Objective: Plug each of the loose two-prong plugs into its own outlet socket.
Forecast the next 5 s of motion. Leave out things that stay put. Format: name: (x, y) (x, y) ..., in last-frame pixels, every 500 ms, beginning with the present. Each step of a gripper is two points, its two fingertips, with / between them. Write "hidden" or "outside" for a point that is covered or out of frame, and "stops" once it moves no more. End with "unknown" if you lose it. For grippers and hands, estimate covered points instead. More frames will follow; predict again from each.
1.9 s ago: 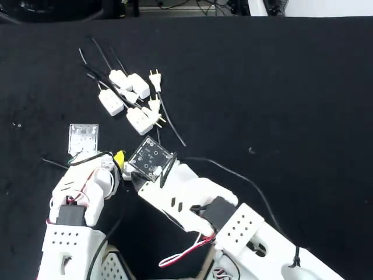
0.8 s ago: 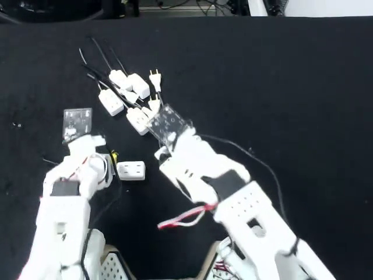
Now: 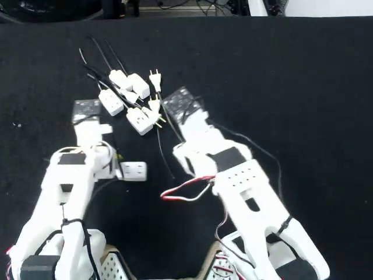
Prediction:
white outlet socket with black cord: (132, 171) (154, 180) (157, 182) stops
left gripper: (119, 156)/(111, 170) (142, 167)/(133, 177) (121, 158)/(111, 167) (98, 152)/(89, 160) (79, 147)/(72, 154) stops
right gripper: (181, 152)/(192, 146) (194, 148)/(205, 143) (195, 153)/(205, 146) (179, 166)/(185, 157) (165, 177)/(169, 166) (162, 180)/(165, 168) (158, 182)/(161, 170) (156, 184)/(158, 172) (160, 180)/(163, 168) (160, 181)/(163, 169) (160, 184)/(163, 172)

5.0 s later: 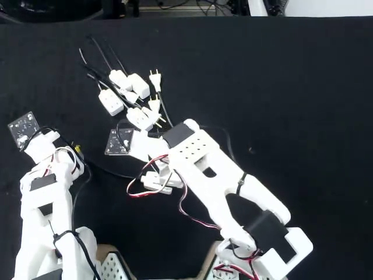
white outlet socket with black cord: (157, 183) (156, 184) (156, 185) (155, 187) (154, 188) (154, 189) (154, 190) (157, 189) (159, 188) (165, 170) (183, 135)
left gripper: (79, 147)/(72, 154) (79, 147)/(72, 154) (74, 147)/(68, 154) (66, 148)/(60, 155) (61, 149)/(55, 156) stops
right gripper: (160, 184)/(163, 172) (158, 187)/(160, 175) (154, 185)/(157, 174) (154, 189)/(155, 177) (153, 192)/(154, 180) (153, 193)/(154, 181) (154, 194)/(156, 182) (157, 193)/(158, 181) (159, 192)/(161, 180) (164, 173)/(168, 162) (182, 138)/(187, 127)

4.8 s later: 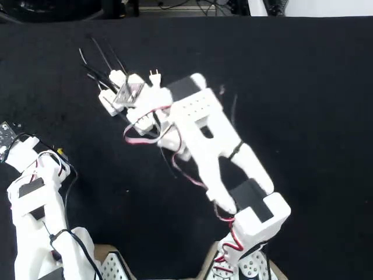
white outlet socket with black cord: (173, 143) (198, 122) (224, 102) (246, 85) (252, 85) (256, 85) hidden hidden hidden hidden (263, 92)
left gripper: (61, 149)/(55, 156) (61, 149)/(55, 156) (61, 149)/(55, 156) (61, 149)/(55, 156) (61, 149)/(55, 156) (61, 149)/(55, 156) (61, 149)/(55, 156) (61, 149)/(55, 156) (61, 149)/(55, 156) (67, 149)/(61, 156) (74, 140)/(66, 147)
right gripper: (171, 146)/(177, 135) (198, 126)/(203, 115) (226, 105)/(229, 94) (249, 89)/(251, 78) (255, 89)/(256, 78) (259, 87)/(261, 75) (256, 75)/(260, 64) (253, 63)/(259, 53) (233, 67)/(242, 59) (202, 99)/(213, 92) (195, 133)/(207, 127)

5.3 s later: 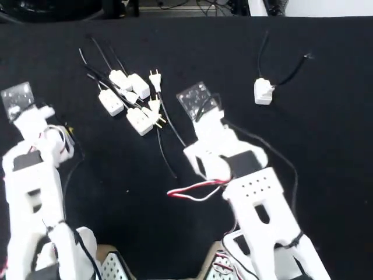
white outlet socket with black cord: (111, 102) (111, 102) (111, 102) (110, 104) (104, 114) (98, 136) (92, 154) (89, 150) (94, 135) (94, 134) (93, 128)
white outlet socket with black cord: (139, 121) (139, 121) (139, 121) (138, 122) (132, 134) (124, 161) (117, 184) stops
white outlet socket with black cord: (138, 86) (138, 86) (140, 85) (146, 80) stops
white two-prong plug with black cord: (131, 96) (131, 96) (131, 94) (134, 87) (133, 94) (131, 98) (129, 101) stops
white two-prong plug with black cord: (153, 116) (153, 116) (153, 116) (152, 117) (148, 121) stops
left gripper: (71, 129)/(62, 135) (93, 99)/(77, 105) (109, 84)/(91, 88) (117, 81)/(93, 85) (111, 99)/(86, 104) (109, 119)/(77, 123) (106, 135)/(70, 139) (102, 128)/(71, 132) (98, 104)/(72, 109) (94, 120)/(69, 124) (98, 129)/(72, 132)
right gripper: (194, 152)/(206, 146) (186, 164)/(198, 156) (186, 163)/(198, 155) (186, 163)/(198, 155) (186, 163)/(198, 155) (186, 164)/(198, 157) stops

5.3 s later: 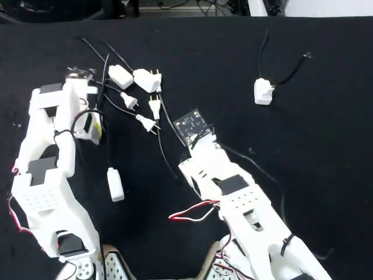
white outlet socket with black cord: (92, 124) (87, 97) (86, 93) stops
white outlet socket with black cord: (115, 185) (115, 185) (115, 185) (115, 185) (115, 185) (127, 183) (130, 183) (123, 187) (122, 188) (116, 189) (110, 190)
left gripper: (100, 134)/(74, 137) (80, 105)/(59, 114) (80, 113)/(58, 122) (87, 136)/(62, 146) (99, 157)/(71, 169) (123, 159)/(99, 165) (130, 165)/(107, 169) (110, 172)/(85, 178) (105, 162)/(78, 170) (116, 171)/(87, 177) (119, 175)/(90, 181)

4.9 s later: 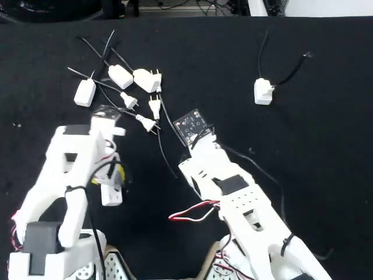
white outlet socket with black cord: (111, 190) (105, 190) (105, 190) (126, 184) (139, 180) (141, 177) (140, 177) (135, 189) (133, 197) stops
left gripper: (124, 178)/(95, 183) (99, 166)/(71, 175) (96, 190)/(69, 195) (134, 186)/(108, 188) (149, 173)/(125, 175) (131, 147)/(111, 152) (106, 145)/(86, 159) (89, 167)/(66, 185) (92, 167)/(70, 180) (100, 151)/(82, 160) (99, 149)/(85, 157)
right gripper: (186, 166)/(198, 159) (186, 166)/(198, 159) (186, 166)/(198, 159) (186, 166)/(198, 159) (186, 166)/(198, 159) (186, 166)/(198, 159) (186, 166)/(198, 159) (186, 166)/(198, 159) (186, 166)/(198, 158) (182, 164)/(193, 157) (163, 162)/(174, 153)

